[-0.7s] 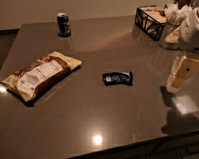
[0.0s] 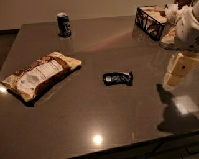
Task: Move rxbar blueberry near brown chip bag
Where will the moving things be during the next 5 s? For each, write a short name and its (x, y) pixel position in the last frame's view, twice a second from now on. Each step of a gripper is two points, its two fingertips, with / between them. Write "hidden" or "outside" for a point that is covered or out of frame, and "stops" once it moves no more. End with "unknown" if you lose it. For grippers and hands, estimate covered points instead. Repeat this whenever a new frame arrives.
dark blue rxbar blueberry bar: (118, 79) (118, 79) (118, 79) (118, 79) (118, 79) (118, 79) (118, 79) (118, 79) (107, 70) (92, 59) (83, 58)
robot gripper: (167, 89)/(162, 41) (144, 88)/(143, 45) (121, 86)/(123, 50) (111, 90)/(113, 56) (109, 91)/(111, 65) (108, 89)/(109, 72) (107, 86)/(108, 75) (107, 84)/(108, 77) (97, 74)/(97, 68) (82, 63)/(83, 57) (73, 62)/(74, 56)

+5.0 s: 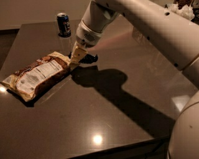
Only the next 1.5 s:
dark blue rxbar blueberry bar: (83, 58) (80, 63) (78, 71) (76, 77)
robot gripper: (73, 62)/(74, 56) (70, 66)/(71, 60) (68, 72)/(70, 55) (67, 75)/(71, 49)

